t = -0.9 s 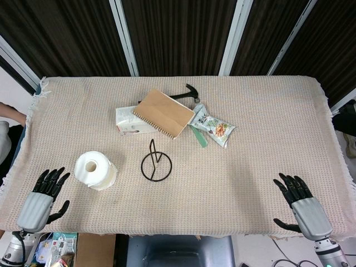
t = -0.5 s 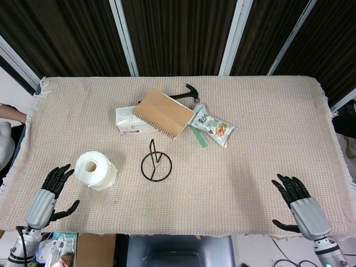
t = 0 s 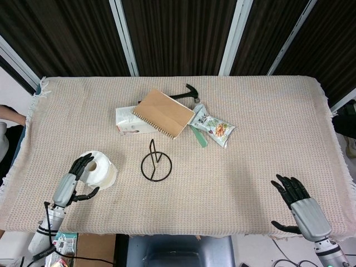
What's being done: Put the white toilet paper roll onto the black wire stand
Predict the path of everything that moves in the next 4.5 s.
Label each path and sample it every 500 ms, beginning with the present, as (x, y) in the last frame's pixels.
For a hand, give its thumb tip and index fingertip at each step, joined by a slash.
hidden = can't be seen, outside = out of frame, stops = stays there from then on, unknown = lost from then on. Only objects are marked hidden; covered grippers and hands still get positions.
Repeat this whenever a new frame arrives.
white toilet paper roll: (97, 170) (96, 167) (91, 161) (82, 144) (113, 133) (151, 133) (154, 139) (154, 155) (152, 157) (151, 159)
left robot hand: (98, 187)/(93, 157) (98, 178)/(92, 151) (94, 170)/(87, 148) (83, 160)/(69, 136) (114, 152)/(104, 125) (154, 150)/(152, 125) (157, 155)/(158, 130) (156, 156)/(155, 125) (107, 182)/(107, 152) (78, 197)/(78, 169)
right robot hand: (271, 222)/(271, 181) (272, 224)/(271, 183) (272, 226)/(271, 184) (273, 227)/(270, 186) (275, 226)/(274, 184) (278, 225)/(278, 182) (279, 224)/(280, 181) (279, 224)/(280, 181) (277, 226)/(277, 184) (275, 227)/(275, 185)

